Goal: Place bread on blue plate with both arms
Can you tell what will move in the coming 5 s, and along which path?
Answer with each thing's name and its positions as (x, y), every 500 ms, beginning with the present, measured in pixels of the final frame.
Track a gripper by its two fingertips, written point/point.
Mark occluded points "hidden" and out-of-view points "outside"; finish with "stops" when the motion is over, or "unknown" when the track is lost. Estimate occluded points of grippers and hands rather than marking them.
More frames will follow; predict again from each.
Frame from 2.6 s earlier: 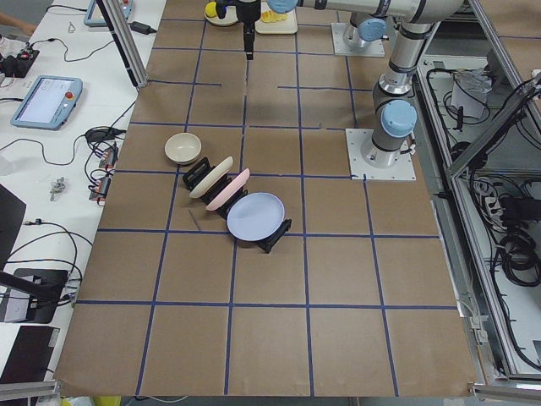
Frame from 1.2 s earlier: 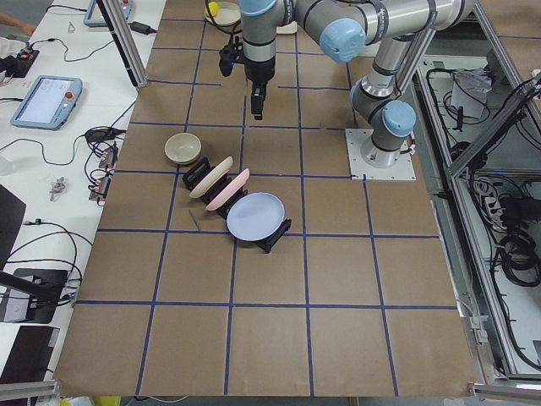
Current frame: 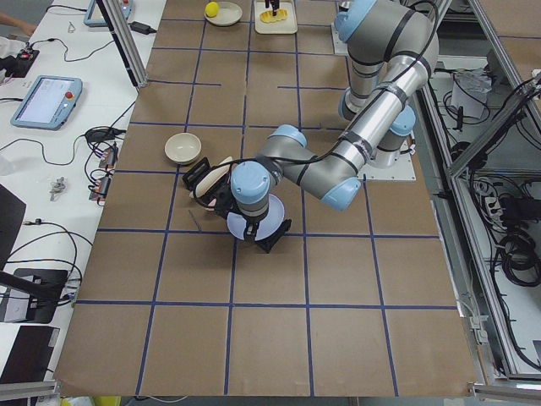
blue plate: (255, 217) (255, 217) (255, 217) (257, 215) (261, 210) (262, 183) (263, 146) (263, 110) (260, 73) (257, 71) (255, 73)
left gripper (near arm): (249, 242)/(251, 235) (246, 247)/(249, 240) (244, 252)/(247, 245) (242, 253)/(245, 246) (241, 247)/(243, 241) (241, 213)/(241, 208) (242, 168)/(238, 162) (243, 124)/(236, 117) (242, 84)/(234, 77) stops

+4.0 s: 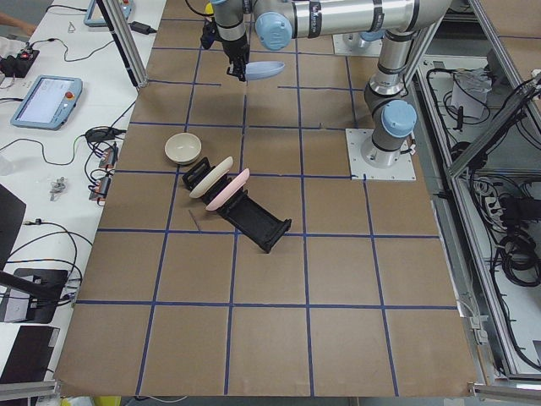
blue plate: (260, 70) (257, 71) (254, 73) (251, 76) (246, 84) stops
yellow ridged bread: hidden hidden hidden hidden (271, 0) hidden (244, 58) (244, 68) (243, 77) stops
left gripper (near arm): (242, 81)/(234, 74) (241, 82)/(234, 76) (240, 83)/(234, 78) (237, 84)/(232, 79) (231, 85)/(228, 80) (229, 78)/(227, 73) (240, 62)/(240, 57) (243, 63)/(243, 58) (247, 64)/(247, 59) stops

